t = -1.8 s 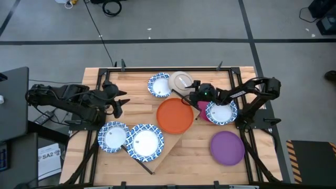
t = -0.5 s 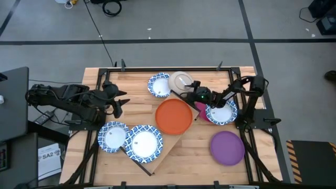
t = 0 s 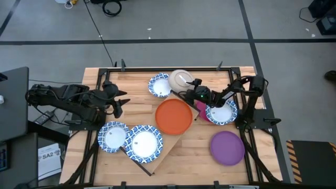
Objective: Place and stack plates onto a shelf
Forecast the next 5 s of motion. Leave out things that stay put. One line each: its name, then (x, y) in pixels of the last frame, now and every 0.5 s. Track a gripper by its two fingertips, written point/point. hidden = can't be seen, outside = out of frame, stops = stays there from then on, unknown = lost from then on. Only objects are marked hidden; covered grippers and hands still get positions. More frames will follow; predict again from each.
beige plate: (181, 82) (181, 82) (182, 82) (182, 81) (184, 81) (185, 81) (186, 80) (188, 79) (189, 79) (188, 79) (189, 73)
robot's right gripper: (182, 93)/(186, 82) (183, 91)/(186, 84) (183, 90)/(186, 83) (184, 90)/(186, 84) (183, 91)/(186, 84) (184, 90)/(187, 84) (185, 87)/(189, 81) (187, 85)/(190, 80) (189, 82)/(192, 79) (192, 78)/(193, 77) (196, 73)/(197, 72)

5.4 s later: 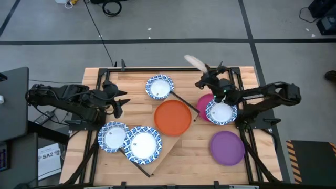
beige plate: (196, 64) (200, 62) (197, 66) (189, 74) (182, 92) (175, 108) (173, 113) (174, 112) (175, 112) stops
robot's right gripper: (204, 64)/(205, 64) (212, 60)/(213, 59) (207, 65)/(208, 65) (197, 69)/(198, 68) (188, 84)/(188, 83) (178, 100)/(178, 99) (177, 104)/(177, 103) (178, 104)/(178, 103) (178, 104)/(179, 103) (178, 104)/(178, 102) (176, 100)/(178, 96)

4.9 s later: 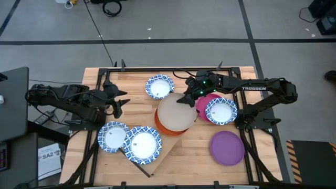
robot's left gripper: (128, 93)/(131, 100) (128, 93)/(131, 100) (128, 93)/(131, 100) (128, 93)/(130, 100) (129, 90)/(132, 96) (133, 80)/(136, 86) (140, 71)/(143, 75) (141, 76)/(144, 79) (143, 81)/(146, 83) (147, 85)/(150, 87) (147, 88)/(151, 90)
robot's right gripper: (177, 101)/(178, 98) (173, 96)/(174, 90) (173, 97)/(173, 91) (174, 94)/(174, 88) (181, 81)/(181, 76) (183, 80)/(184, 74) (184, 82)/(185, 76) stops

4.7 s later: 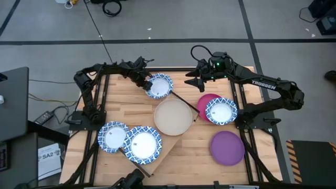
blue patterned paper plate: (159, 86) (158, 87) (158, 88) (157, 87) (154, 82) (149, 76) (144, 80) (140, 92) (138, 115) (137, 130) (138, 138)
robot's left gripper: (147, 88)/(150, 90) (147, 88)/(150, 89) (148, 88)/(149, 89) (149, 87)/(149, 87) (146, 81)/(146, 81) (140, 74)/(140, 75) (132, 72)/(133, 72) (130, 88)/(130, 89) (130, 108)/(130, 108) (128, 122)/(128, 122) (128, 129)/(128, 129)

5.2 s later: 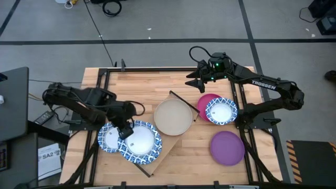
blue patterned paper plate: (139, 140) (141, 141) (143, 142) (143, 143) (144, 144) stops
robot's left gripper: (129, 131)/(129, 132) (132, 133)/(132, 133) (133, 131)/(133, 131) (132, 129)/(134, 132) (131, 131)/(133, 135) (124, 125)/(126, 130) (121, 109)/(123, 114) (117, 94)/(118, 100) (109, 94)/(111, 98) (110, 106)/(112, 111) (114, 115)/(116, 119)

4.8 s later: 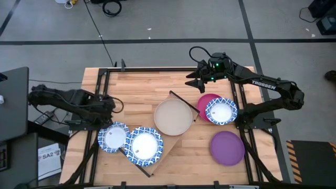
blue patterned paper plate: (114, 137) (114, 137) (114, 137) (114, 137) (114, 137) (114, 137) (114, 137) (115, 137) (118, 136) (119, 127) (121, 117)
robot's left gripper: (111, 113)/(113, 117) (116, 114)/(117, 118) (118, 117)/(119, 120) (118, 117)/(119, 120) (118, 118)/(119, 121) (117, 121)/(118, 124) (118, 122)/(119, 125) (117, 123)/(118, 126) (116, 124)/(117, 125) (112, 125)/(112, 125) (113, 118)/(113, 118)

